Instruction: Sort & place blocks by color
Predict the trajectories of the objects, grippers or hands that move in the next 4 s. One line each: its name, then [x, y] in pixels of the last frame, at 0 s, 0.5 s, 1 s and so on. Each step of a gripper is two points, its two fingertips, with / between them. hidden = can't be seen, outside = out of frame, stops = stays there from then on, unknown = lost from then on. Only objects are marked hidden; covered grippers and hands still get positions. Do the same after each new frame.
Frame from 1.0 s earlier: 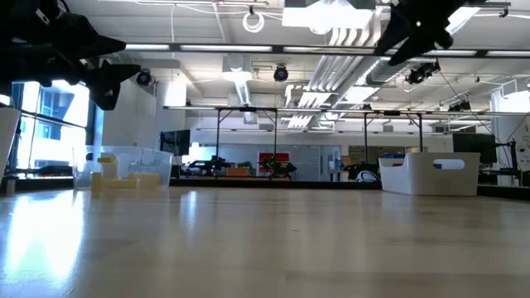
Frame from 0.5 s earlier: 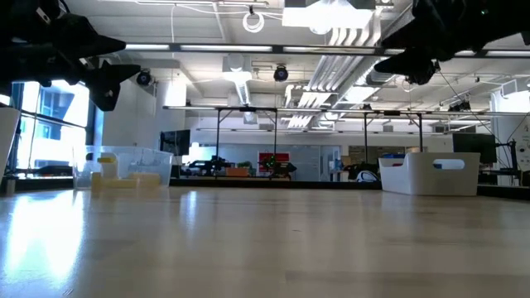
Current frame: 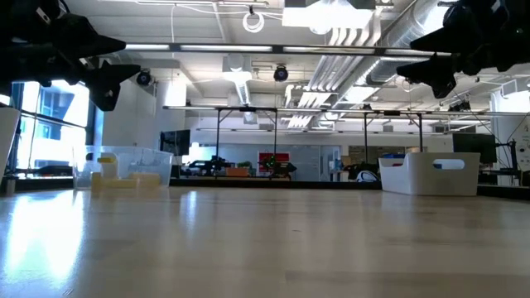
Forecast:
robot's right gripper: [408, 48]/[397, 71] [414, 74]/[402, 96] [410, 91]/[402, 111] [410, 96]/[403, 115] stops

